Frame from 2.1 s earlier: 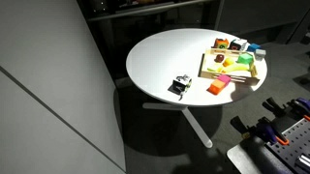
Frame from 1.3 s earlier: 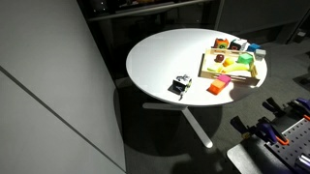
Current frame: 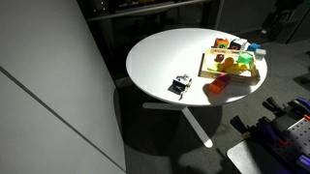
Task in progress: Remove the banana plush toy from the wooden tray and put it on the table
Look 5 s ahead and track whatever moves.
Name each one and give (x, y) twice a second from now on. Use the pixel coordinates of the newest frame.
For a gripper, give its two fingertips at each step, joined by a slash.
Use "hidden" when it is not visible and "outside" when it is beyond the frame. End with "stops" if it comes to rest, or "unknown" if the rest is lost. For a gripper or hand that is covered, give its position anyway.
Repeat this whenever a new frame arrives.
black robot gripper: (268, 40)/(263, 32) (259, 44)/(255, 39) (255, 50)/(252, 44) (254, 53)/(252, 46) (253, 53)/(252, 47) (250, 56)/(249, 50) (247, 60)/(248, 54) (247, 63)/(247, 56) (242, 66)/(243, 59) (239, 69)/(240, 62) (237, 71)/(239, 64)

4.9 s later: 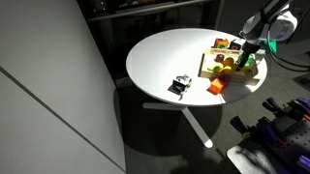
yellow banana plush toy: (235, 68) (234, 68) (231, 64) (227, 60) (224, 57) (220, 55) (217, 54) (217, 55) (216, 57) (209, 62) (205, 68)
yellow toy lemon: (218, 67) (210, 61) (211, 59) (212, 56) (213, 54) (213, 56) (212, 56) (212, 56) (211, 55) stops
black robot gripper: (237, 71)/(239, 64) (237, 70)/(238, 65) (234, 67)/(235, 62) (231, 63)/(232, 58) (228, 60)/(230, 55) (224, 59)/(226, 53) (219, 60)/(222, 54) (219, 60)/(222, 55) (219, 62)/(221, 56) (213, 66)/(216, 61) (210, 71)/(213, 66)

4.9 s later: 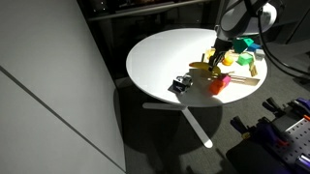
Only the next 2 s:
yellow banana plush toy: (205, 67) (202, 79) stops
black robot gripper: (210, 71)/(213, 65) (208, 73)/(214, 67) (209, 70)/(217, 63) (215, 66)/(224, 60) (218, 65)/(228, 58)

